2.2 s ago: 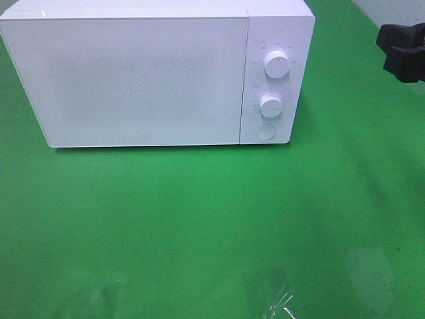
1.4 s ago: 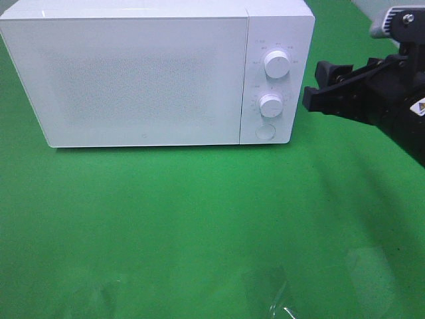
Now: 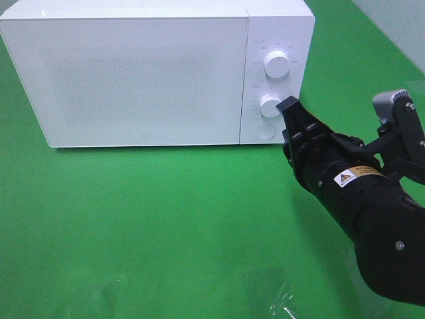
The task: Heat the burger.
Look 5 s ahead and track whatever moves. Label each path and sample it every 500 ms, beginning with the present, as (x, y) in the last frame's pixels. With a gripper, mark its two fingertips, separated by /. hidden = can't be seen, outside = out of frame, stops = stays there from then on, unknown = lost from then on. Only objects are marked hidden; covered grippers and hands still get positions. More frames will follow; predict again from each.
white microwave door: (134, 82) (134, 82) (134, 82) (134, 82) (134, 82) (134, 82) (134, 82) (134, 82) (130, 91) (121, 109) (95, 130)
right gripper: (290, 128)/(293, 125) (271, 153)/(272, 148) (270, 158)/(271, 153) (270, 142)/(270, 137) (265, 139)/(266, 135) (267, 134)/(268, 130) (268, 135)/(268, 131) (266, 133)/(267, 129) (265, 132)/(266, 128) (264, 132)/(265, 128) (262, 131)/(262, 127)

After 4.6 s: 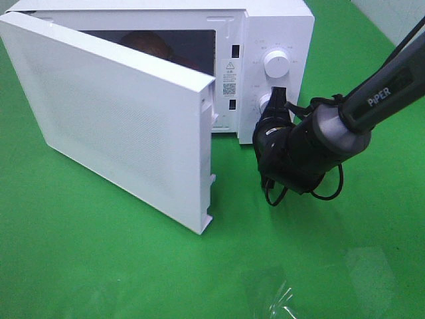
white microwave door: (114, 116) (90, 133) (66, 151) (52, 161) stops
right gripper: (264, 132)/(265, 128) (261, 131)/(262, 127) (258, 131)/(258, 126) (252, 135)/(253, 131) (244, 151)/(247, 147) (246, 172)/(252, 171) (275, 171)/(279, 167) (268, 147)/(261, 138) (255, 127)/(245, 107) (227, 130)/(215, 102) (202, 130)/(191, 101)

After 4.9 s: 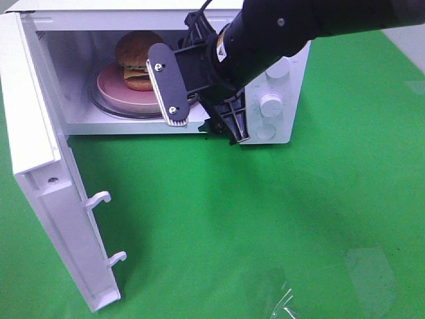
pink plate: (149, 84) (149, 84) (149, 84) (149, 84) (149, 84) (150, 86) (150, 88) (142, 94) (145, 102) (152, 105) (156, 111)
burger with cheese and lettuce: (144, 60) (144, 60) (144, 60) (144, 60) (144, 60) (145, 62) (147, 64) (136, 70) (139, 76) (145, 79) (148, 83)
right gripper: (205, 130)/(193, 101) (194, 130)/(184, 100) (183, 131)/(174, 99) (174, 131)/(168, 99) (166, 130)/(162, 98) (163, 116)/(162, 107) (163, 116)/(161, 110) (158, 122)/(157, 116) (164, 130)/(163, 124) (174, 135)/(172, 128) (182, 142)/(181, 134)

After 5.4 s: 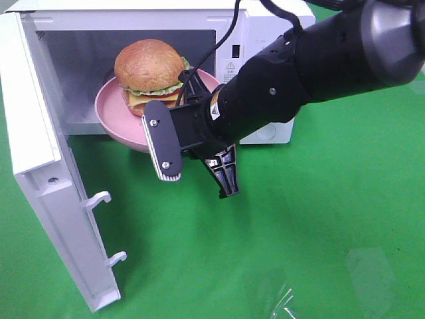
pink plate: (160, 110) (190, 128) (218, 143) (266, 163) (333, 159) (400, 149) (424, 149) hidden (424, 186) hidden hidden
burger with cheese and lettuce: (152, 78) (180, 95) (207, 106) (259, 123) (331, 123) (400, 117) hidden hidden hidden hidden hidden
right gripper: (189, 142)/(187, 135) (223, 162)/(222, 154) (258, 181)/(257, 173) (311, 203)/(310, 195) (378, 200)/(377, 191) (418, 187)/(417, 179) (424, 185)/(424, 177) (424, 191)/(424, 183) (424, 203)/(424, 195) (424, 215)/(424, 207) (422, 222)/(422, 214)

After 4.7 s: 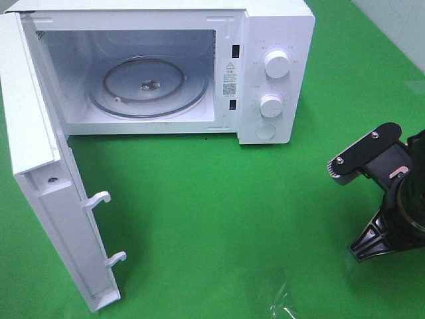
right gripper: (424, 218)/(424, 210) (420, 225)/(420, 217) (403, 235)/(404, 227) (391, 249)/(410, 225) (385, 241)/(420, 213) outside outside outside outside outside outside

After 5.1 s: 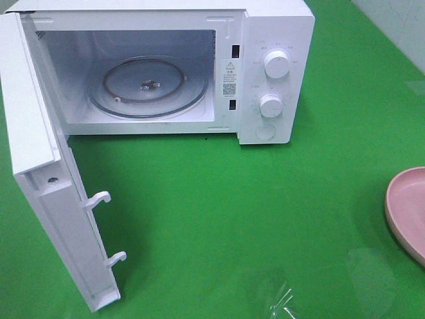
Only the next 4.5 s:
white microwave door: (52, 161) (52, 161) (52, 161) (52, 161) (52, 161) (52, 161) (52, 161) (52, 161) (92, 133) (124, 102)
left gripper: outside outside outside outside outside outside outside (13, 121)/(8, 167) (56, 123)/(49, 167) (96, 107)/(99, 140)

